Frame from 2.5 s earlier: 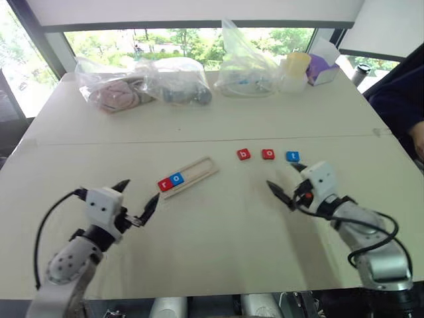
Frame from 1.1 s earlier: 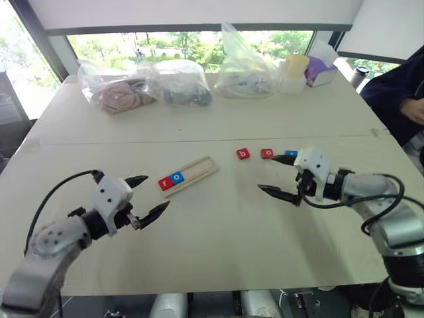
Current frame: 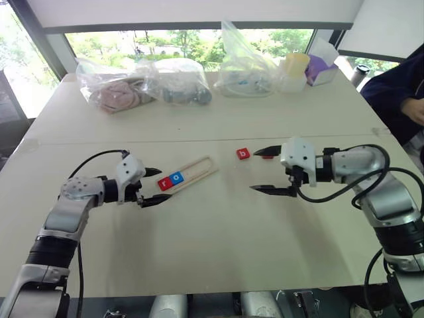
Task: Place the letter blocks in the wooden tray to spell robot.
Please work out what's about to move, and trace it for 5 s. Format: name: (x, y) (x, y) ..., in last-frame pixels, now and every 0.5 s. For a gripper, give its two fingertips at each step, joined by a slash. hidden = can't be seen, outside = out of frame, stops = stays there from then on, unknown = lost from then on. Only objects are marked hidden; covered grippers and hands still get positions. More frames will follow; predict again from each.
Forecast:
wooden tray: (188, 178) (194, 182) (201, 188) (224, 215) stops
red letter r block: (165, 184) (171, 188) (178, 192) (200, 214) stops
blue letter o block: (176, 179) (184, 182) (195, 186) (219, 213) stops
red letter b block: (243, 154) (243, 154) (243, 154) (243, 154) (243, 154) (243, 154) (243, 154) (243, 154) (259, 169) (283, 193) (285, 198)
left gripper: (162, 172)/(172, 195) (168, 178)/(177, 200) (176, 182)/(182, 205) (199, 203)/(199, 230) (200, 202)/(201, 229) (191, 200)/(194, 229) (156, 198)/(166, 227) (162, 187)/(177, 215) (172, 179)/(187, 207) (180, 177)/(193, 208) (178, 178)/(192, 208)
right gripper: (253, 154)/(249, 187) (253, 154)/(249, 187) (253, 154)/(248, 187) (253, 154)/(248, 187) (253, 154)/(247, 187) (248, 149)/(238, 178) (242, 146)/(229, 156) (237, 148)/(233, 159) (257, 162)/(253, 172) (283, 186)/(278, 199) (282, 190)/(283, 210)

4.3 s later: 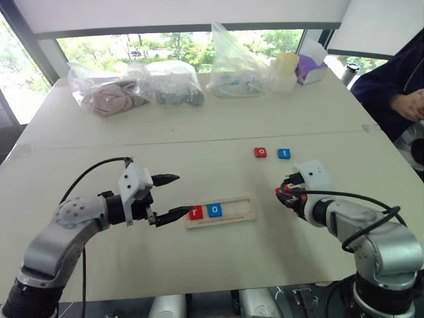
red letter b block: (283, 191) (284, 196) (286, 200) (287, 204) (269, 200) (247, 203) (235, 207) stops
right gripper: (284, 184)/(276, 194) (282, 188)/(281, 205) (281, 192)/(286, 217) (279, 194)/(290, 225) (265, 193)/(270, 212) (244, 195)/(246, 211) (232, 199)/(234, 215) (230, 197)/(234, 221) (249, 162)/(242, 180) (265, 141)/(249, 152) (264, 141)/(247, 151)

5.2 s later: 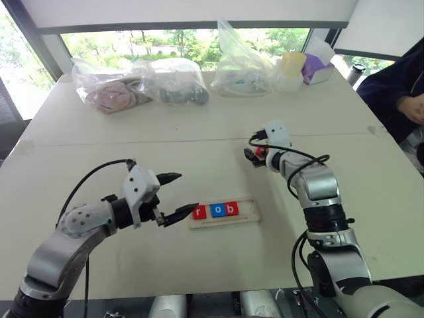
red letter o block: (261, 151) (262, 152) (262, 151) (259, 150) (268, 164) (286, 187) (295, 204) (295, 204) (290, 200) (255, 205) (246, 207)
left gripper: (182, 175)/(199, 203) (184, 174)/(201, 202) (185, 174)/(202, 203) (185, 174)/(203, 202) (188, 175)/(206, 203) (190, 175)/(207, 203) (191, 174)/(207, 202) (189, 176)/(206, 205) (187, 187)/(198, 225) stops
right gripper: (262, 140)/(244, 150) (264, 144)/(250, 150) (264, 143)/(245, 152) (262, 145)/(250, 150) (270, 158)/(263, 168) (290, 173)/(279, 191) (301, 180)/(286, 207) (289, 189)/(293, 218) (286, 193)/(289, 208) (250, 198)/(256, 214) (240, 199)/(246, 215)

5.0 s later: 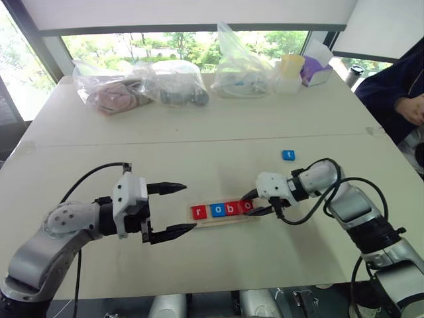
blue letter o block: (218, 210) (218, 210) (218, 210) (218, 210) (218, 210) (214, 210) (210, 211) stops
red letter b block: (232, 209) (232, 209) (232, 209) (232, 209) (232, 209) (227, 209) (223, 209) stops
red letter o block: (246, 207) (246, 210) (246, 207) (246, 207) (246, 207) (240, 208) (237, 208) stops
blue letter t block: (288, 155) (290, 156) (290, 156) (290, 156) (290, 156) (290, 156) (290, 156) (290, 155) (290, 155) (290, 158) (291, 176)
left gripper: (187, 187)/(197, 224) (188, 186)/(199, 223) (190, 183)/(201, 221) (190, 182)/(201, 219) (191, 180)/(201, 217) (189, 180)/(200, 217) (191, 179)/(202, 216) (193, 179)/(204, 217) (198, 180)/(207, 218) (200, 181)/(210, 218) (201, 180)/(210, 217)
right gripper: (240, 199)/(246, 215) (238, 192)/(246, 224) (240, 184)/(248, 215) (247, 179)/(253, 209) (252, 176)/(254, 205) (244, 179)/(248, 208) (240, 180)/(244, 209) (254, 170)/(251, 194) (278, 153)/(265, 168) (293, 148)/(274, 159) (295, 167)/(279, 177)

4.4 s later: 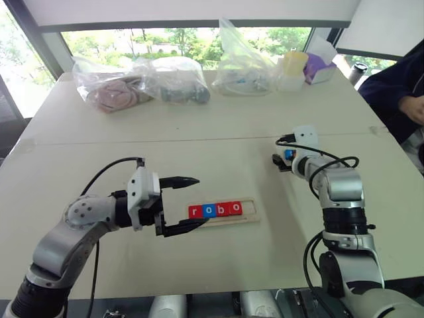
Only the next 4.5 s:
blue letter t block: (290, 154) (291, 172) (292, 191) (293, 202) (295, 203) (294, 203) (288, 204) (262, 206) (252, 206) (249, 207)
right gripper: (293, 144)/(273, 156) (294, 164)/(278, 174) (296, 183)/(283, 192) (299, 187)/(277, 201) (301, 175)/(288, 200) (289, 189)/(293, 215) (283, 197)/(285, 212) (256, 199)/(261, 214) (246, 199)/(250, 214) (243, 194)/(249, 221)

